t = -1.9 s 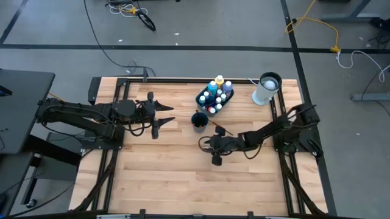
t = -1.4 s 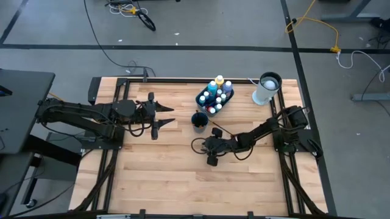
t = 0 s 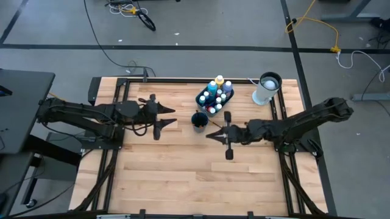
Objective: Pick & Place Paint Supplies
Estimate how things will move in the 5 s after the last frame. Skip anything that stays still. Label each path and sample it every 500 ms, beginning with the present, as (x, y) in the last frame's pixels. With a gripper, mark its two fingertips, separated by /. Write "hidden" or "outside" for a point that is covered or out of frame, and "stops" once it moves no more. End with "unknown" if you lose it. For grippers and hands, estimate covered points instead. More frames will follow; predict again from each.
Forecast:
thin paintbrush with silver ferrule: (210, 137) (209, 127) (207, 123) (204, 122) (204, 122) (204, 121) (203, 115) (200, 117) hidden (198, 120) (197, 121)
robot's left gripper: (175, 110)/(176, 119) (196, 116)/(197, 125) (209, 119)/(209, 128) (210, 118)/(211, 127) (210, 121)/(210, 125) (210, 122)/(210, 123) (202, 111)/(203, 112) (203, 114)/(204, 115) (202, 116)/(202, 117) (201, 115)/(203, 118) (201, 105)/(203, 110)
robot's right gripper: (206, 137)/(206, 137) (207, 126)/(207, 126) (207, 122)/(207, 122) (204, 122)/(204, 122) (204, 120)/(204, 120) (205, 120)/(205, 117) (215, 117)/(217, 111) (219, 121)/(220, 115) (219, 124)/(221, 118) (219, 126)/(221, 120) (219, 132)/(221, 124)

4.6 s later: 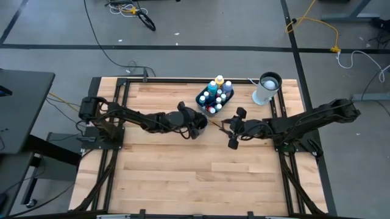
robot's left gripper: (202, 114)/(204, 118) (199, 102)/(201, 108) (197, 101)/(199, 106) (197, 101)/(199, 107) (197, 104)/(199, 110) (197, 105)/(200, 110) (197, 105)/(200, 110) (198, 105)/(200, 110) (198, 105)/(200, 110) (199, 107)/(201, 113) (201, 113)/(202, 119)
robot's right gripper: (219, 129)/(221, 122) (219, 131)/(222, 123) (215, 128)/(218, 122) (215, 127)/(217, 124) (217, 128)/(219, 124) (216, 126)/(217, 123) (215, 123)/(217, 120) (213, 124)/(214, 122) (214, 126)/(214, 125) (216, 129)/(216, 129) (221, 130)/(221, 129)

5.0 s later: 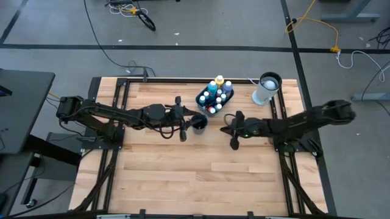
thin paintbrush with gold tip: (223, 130) (232, 123) (215, 123) (207, 123) (204, 123) (202, 122) (197, 119) (190, 119) (192, 121) stops
robot's left gripper: (201, 113)/(202, 119) (202, 118)/(202, 124) (203, 119)/(203, 125) (203, 120)/(202, 128) (203, 119)/(203, 124) (203, 119)/(203, 120) (198, 116)/(198, 117) (188, 116)/(188, 116) (191, 119)/(192, 121) (193, 117)/(194, 121) (189, 116)/(189, 118)
robot's right gripper: (220, 130)/(220, 130) (230, 123)/(230, 122) (218, 123)/(218, 123) (205, 122)/(205, 122) (205, 121)/(205, 121) (204, 122)/(205, 119) (209, 120)/(210, 113) (213, 124)/(214, 117) (213, 124)/(214, 117) (213, 124)/(214, 117) (215, 120)/(216, 116)

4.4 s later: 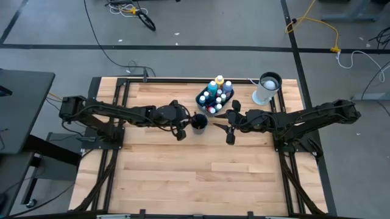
robot's left gripper: (192, 118)/(193, 121) (190, 115)/(191, 118) (185, 113)/(185, 113) (162, 111)/(162, 111) (152, 112)/(152, 113) (152, 115)/(152, 116) (143, 112)/(143, 113) (139, 114)/(139, 114) (144, 117)/(144, 118) (151, 122)/(151, 123) (152, 126)/(152, 127)
robot's right gripper: (213, 124)/(214, 117) (214, 121)/(215, 116) (222, 115)/(222, 114) (236, 122)/(236, 122) (247, 126)/(247, 125) (249, 127)/(249, 127) (247, 129)/(247, 129) stops

